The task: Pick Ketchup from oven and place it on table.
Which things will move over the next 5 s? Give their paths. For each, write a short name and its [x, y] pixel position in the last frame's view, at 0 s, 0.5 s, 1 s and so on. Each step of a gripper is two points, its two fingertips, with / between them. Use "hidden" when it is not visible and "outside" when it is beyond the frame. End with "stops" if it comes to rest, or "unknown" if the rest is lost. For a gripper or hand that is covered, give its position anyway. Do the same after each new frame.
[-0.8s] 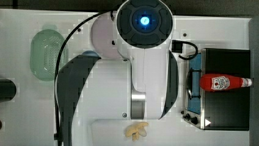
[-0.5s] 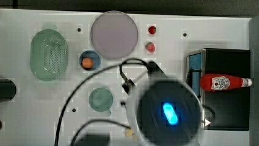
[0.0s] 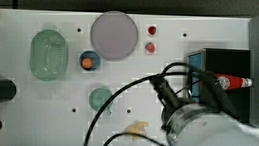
red ketchup bottle: [224, 83] [224, 83] [224, 83] [224, 83] [224, 80] [225, 76] [231, 76] [210, 61] hidden hidden hidden
gripper: [176, 115]/[158, 85] [207, 97]/[199, 71] [230, 99]/[229, 77] [234, 94]/[235, 72] [222, 89]/[223, 70] [222, 86]/[222, 71] [228, 89]/[227, 74] [219, 73]/[213, 51] [135, 62]/[121, 45] [121, 80]/[109, 69] [138, 90]/[130, 80]

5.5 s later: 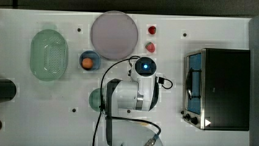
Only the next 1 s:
gripper: [143, 90]/[136, 80] [139, 92]/[129, 79] [138, 75]/[126, 59]

